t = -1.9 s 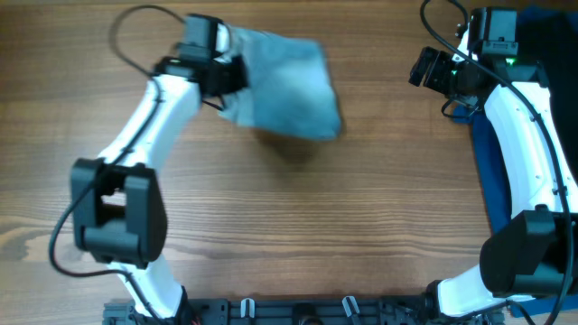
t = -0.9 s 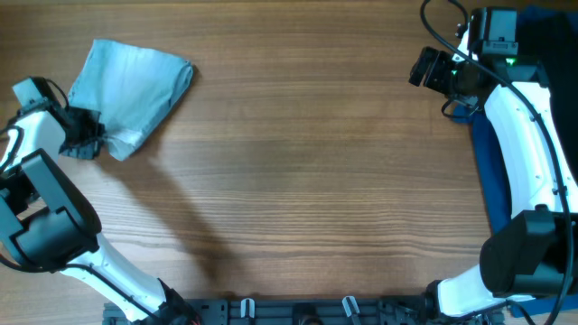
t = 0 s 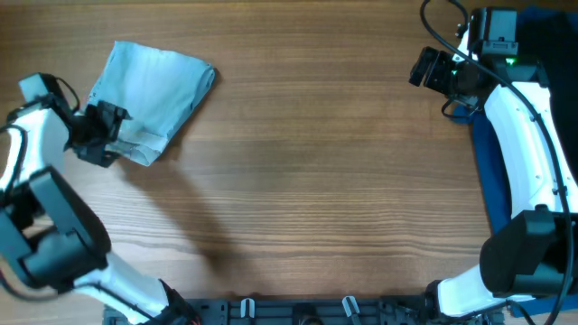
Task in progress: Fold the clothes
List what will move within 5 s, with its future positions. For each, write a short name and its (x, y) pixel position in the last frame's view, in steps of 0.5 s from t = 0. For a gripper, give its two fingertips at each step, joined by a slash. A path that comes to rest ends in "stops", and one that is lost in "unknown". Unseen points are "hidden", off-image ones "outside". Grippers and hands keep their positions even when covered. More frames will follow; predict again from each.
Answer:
folded light blue denim shorts: (146, 100) (146, 100) (146, 100) (146, 100) (139, 100) (122, 101) (115, 102) stops
robot's left gripper: (122, 152)/(133, 120) (164, 82)/(164, 82) (209, 97)/(209, 97) (199, 105)/(199, 105) (183, 94)/(183, 94) (166, 84)/(166, 84) (142, 69)/(143, 68) (151, 102)/(151, 102) (133, 80)/(133, 80) (156, 96)/(156, 96) (174, 70)/(180, 66)

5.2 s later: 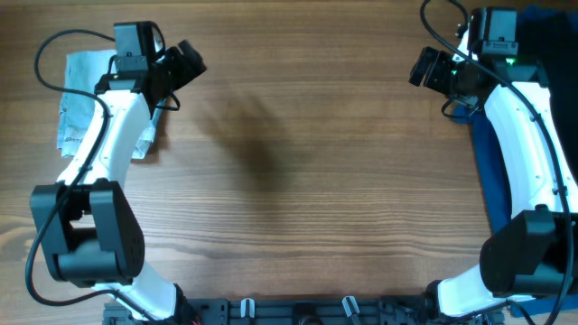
robot's left gripper: (169, 80)/(202, 58) (171, 80)/(204, 58) (171, 80)/(204, 58) (171, 80)/(204, 58) (171, 80)/(204, 58) (171, 80)/(204, 58) (171, 80)/(204, 58) (171, 80)/(204, 58) (171, 80)/(204, 58) (171, 80)/(204, 58) (138, 55)/(180, 32)
robot's right gripper: (414, 72)/(455, 88) (414, 72)/(455, 88) (414, 72)/(455, 88) (412, 61)/(457, 76) (477, 148)/(541, 142) (462, 171)/(512, 172) (440, 155)/(486, 155) (412, 165)/(461, 160) (409, 167)/(458, 163) stops

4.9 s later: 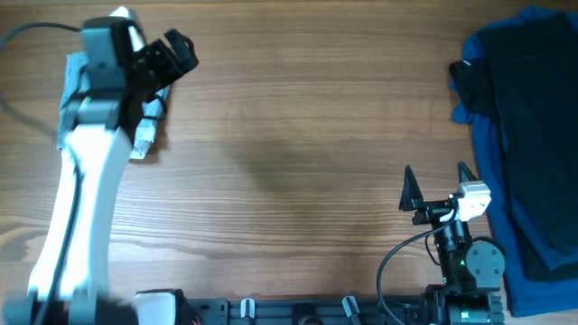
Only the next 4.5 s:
robot's left gripper: (152, 66)/(190, 42) (84, 120)/(137, 107) (121, 184)/(167, 181) (153, 162)/(190, 159) (160, 169)/(196, 165) (155, 175)/(196, 171) stops

